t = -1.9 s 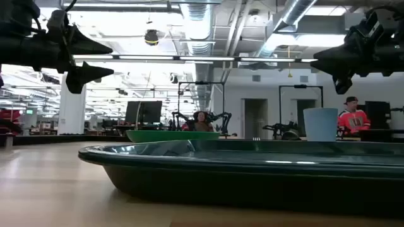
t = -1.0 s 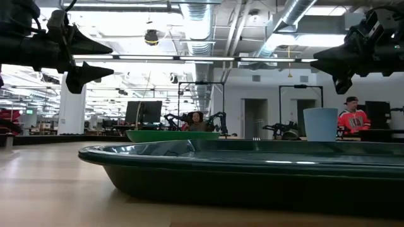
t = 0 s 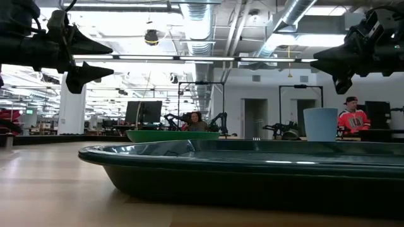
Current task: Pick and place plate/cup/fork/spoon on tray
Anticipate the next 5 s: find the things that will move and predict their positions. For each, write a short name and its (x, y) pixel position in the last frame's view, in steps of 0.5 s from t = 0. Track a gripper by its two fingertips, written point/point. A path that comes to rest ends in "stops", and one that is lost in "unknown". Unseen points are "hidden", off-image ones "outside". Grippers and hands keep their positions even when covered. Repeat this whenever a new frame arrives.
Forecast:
light blue cup: (321, 126) (321, 126) (321, 126) (321, 126) (321, 126) (321, 126) (321, 126) (322, 126) (323, 123) (341, 103) (310, 95)
robot's left gripper: (114, 72)/(113, 53) (114, 72)/(113, 53) (114, 71)/(114, 51) (105, 78)/(110, 57) (111, 34)/(110, 11) (148, 51)/(160, 33) (158, 48)/(170, 29) stops
robot's right gripper: (314, 58)/(310, 66) (314, 58)/(310, 66) (314, 58)/(310, 66) (312, 41)/(309, 51) (315, 17)/(320, 26) (323, 64)/(339, 66) (326, 94)/(343, 96) (331, 111)/(344, 113) (336, 113)/(337, 114) (345, 83)/(345, 83) (320, 81)/(320, 81)

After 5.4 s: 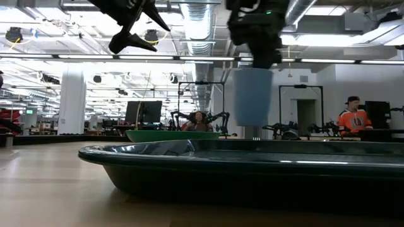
light blue cup: (252, 97) (225, 114) (219, 116) (219, 117) (219, 120) stops
robot's left gripper: (157, 50)/(168, 33) (150, 57)/(163, 41) (147, 50)/(159, 33) (146, 50)/(158, 33) stops
robot's right gripper: (255, 82)/(255, 82) (229, 96)/(229, 97) (224, 97)/(224, 98) (224, 98)/(225, 99) (224, 98)/(225, 99) (222, 97)/(224, 98) (221, 95)/(224, 99) (218, 92)/(223, 100) (212, 76)/(218, 86) (215, 107)/(227, 114) (211, 125)/(222, 130)

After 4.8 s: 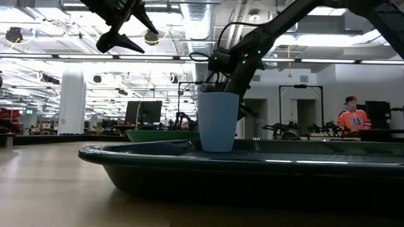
light blue cup: (218, 122) (218, 122) (227, 121) (236, 120) stops
green plate: (173, 137) (173, 137) (175, 135) (177, 132) (202, 110) (251, 65) (365, 116) (368, 132) (369, 139) stops
robot's right gripper: (210, 125)/(222, 131) (212, 130)/(221, 134) (217, 136)/(219, 137) (219, 135)/(219, 135) (233, 95)/(233, 95) (282, 49)/(282, 49) (362, 16)/(363, 16) (352, 62)/(358, 67) (339, 106)/(342, 110) (346, 122)/(346, 126) (331, 122)/(330, 126)

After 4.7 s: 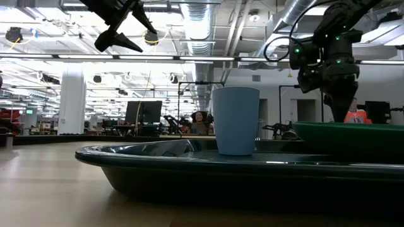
light blue cup: (236, 120) (236, 120) (236, 120) (236, 120) (236, 120) (236, 120) (236, 120) (236, 120) (231, 121) (223, 122) (222, 122)
green plate: (369, 140) (371, 141) (375, 141) (379, 141) (381, 128) (377, 131) (374, 141) (359, 141) (340, 135) (327, 117) (315, 85)
robot's right gripper: (341, 122)/(340, 126) (330, 122)/(328, 128) (322, 122)/(321, 128) (350, 120)/(368, 123) (381, 137)/(401, 133) (374, 129)/(395, 131) outside outside outside (395, 131)/(395, 131) (388, 113)/(388, 113)

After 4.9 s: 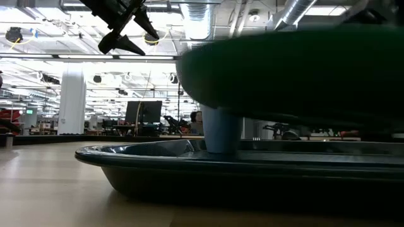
green plate: (318, 78) (303, 113) (290, 140) (287, 139) (281, 139) stops
robot's right gripper: (385, 114)/(386, 114) (380, 122)/(380, 122) (346, 126)/(347, 126) (351, 125)/(356, 127) (341, 120)/(353, 129) (306, 95)/(322, 102) (265, 124)/(278, 128) (256, 144)/(268, 145) (262, 149)/(266, 149) (269, 138)/(270, 138) (314, 120)/(314, 120)

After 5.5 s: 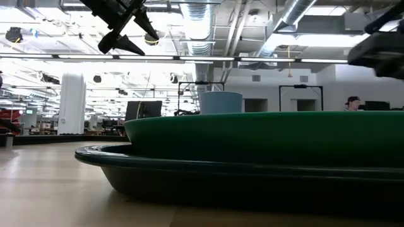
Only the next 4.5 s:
robot's right gripper: outside outside outside outside (382, 77)/(401, 75) (324, 95)/(341, 95) (305, 130)/(316, 132) (301, 144)/(311, 146) (306, 145)/(315, 147) (314, 148)/(315, 148)

